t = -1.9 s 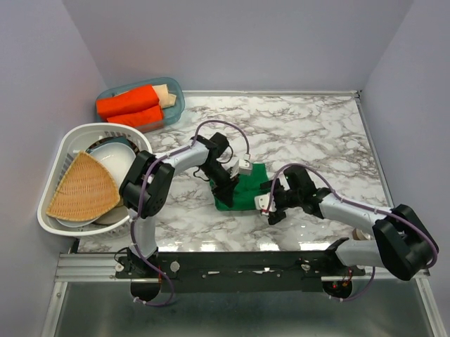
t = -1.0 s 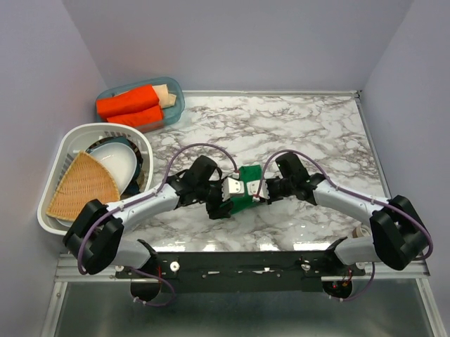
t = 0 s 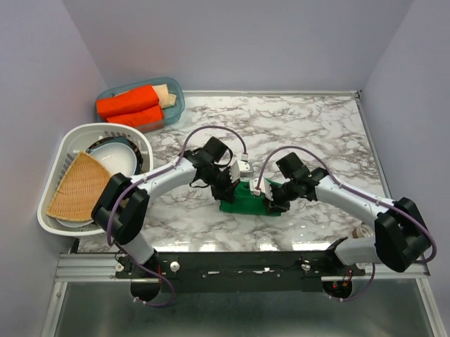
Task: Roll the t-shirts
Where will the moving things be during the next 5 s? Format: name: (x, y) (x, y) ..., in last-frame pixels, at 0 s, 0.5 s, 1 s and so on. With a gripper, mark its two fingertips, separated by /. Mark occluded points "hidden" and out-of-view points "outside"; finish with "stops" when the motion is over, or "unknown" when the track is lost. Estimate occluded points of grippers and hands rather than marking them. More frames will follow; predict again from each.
robot's left gripper: (233, 201)/(233, 201) (234, 198)/(234, 198) (230, 194)/(230, 194) (215, 176)/(217, 183) (228, 193)/(227, 205) (232, 191)/(230, 212) (233, 192)/(231, 205) (234, 196)/(233, 200) (235, 207)/(234, 209) stops
robot's right gripper: (267, 211)/(266, 207) (269, 209)/(268, 205) (266, 201)/(265, 199) (263, 197)/(263, 197) (262, 197)/(263, 197) (263, 197)/(263, 197) (263, 197)/(264, 197) (273, 191)/(276, 185) (280, 207)/(281, 183) (268, 224)/(263, 199) (266, 211)/(264, 194)

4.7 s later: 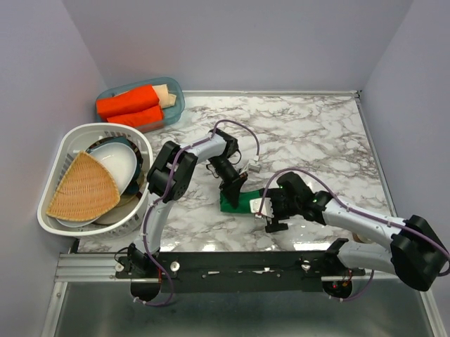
green t-shirt: (250, 202) (251, 197) (253, 192) (254, 195) (255, 198) (253, 197) (254, 197) (262, 196) (263, 191) (262, 188) (260, 186)
robot's left gripper: (237, 206)/(237, 208) (236, 204)/(236, 207) (223, 179)/(224, 186) (230, 176)/(230, 186) (244, 188)/(243, 196) (248, 197)/(248, 197) (251, 199)/(251, 199) (256, 196)/(256, 196) (256, 191)/(256, 191) stops
robot's right gripper: (268, 223)/(264, 199) (265, 206)/(265, 200) (265, 194)/(265, 192) (267, 200)/(267, 198) (268, 202)/(268, 201) (266, 201)/(266, 201) (266, 203)/(266, 203) (272, 202)/(274, 200) (284, 192)/(288, 168) (274, 195)/(278, 172) (273, 193)/(273, 188)

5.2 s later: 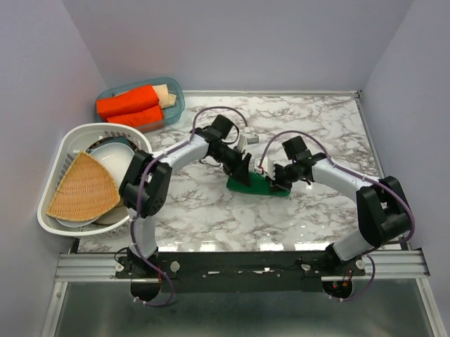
green t-shirt: (258, 185) (255, 198) (257, 198) (256, 199) (257, 198) (257, 197) (253, 193) (246, 178) (222, 129) (175, 91) (146, 94)
robot's left gripper: (245, 179)/(250, 185) (211, 177)/(225, 184) (238, 178)/(240, 201) (254, 183)/(251, 206) (261, 188)/(255, 210) (260, 188)/(257, 202) (259, 193)/(258, 196) (251, 179)/(250, 183) (229, 122)/(229, 126) (172, 88)/(173, 91) (143, 91)/(144, 95)
robot's right gripper: (270, 188)/(270, 187) (268, 203)/(268, 202) (267, 203)/(267, 202) (267, 202)/(267, 201) (267, 201)/(267, 200) (266, 199)/(266, 199) (277, 183)/(277, 179) (297, 158)/(303, 146) (298, 152)/(309, 141) (295, 143)/(307, 134) (298, 149)/(310, 141)

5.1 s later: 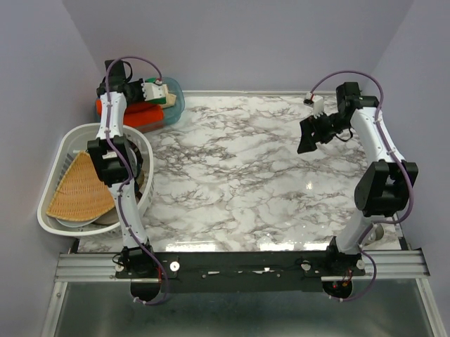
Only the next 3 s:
green t-shirt: (140, 95) (141, 105) (141, 112) (140, 115) stops
robot's left gripper: (138, 93)/(139, 97) (141, 107)/(141, 110) (139, 110)/(139, 113) (139, 106)/(140, 125) (134, 101)/(141, 122) (159, 97)/(175, 115) (197, 112)/(213, 127)
robot's right gripper: (298, 151)/(311, 143) (299, 151)/(312, 143) (300, 155)/(313, 147) (300, 154)/(312, 147) (299, 148)/(310, 140) (297, 128)/(311, 118) (302, 127)/(319, 117)

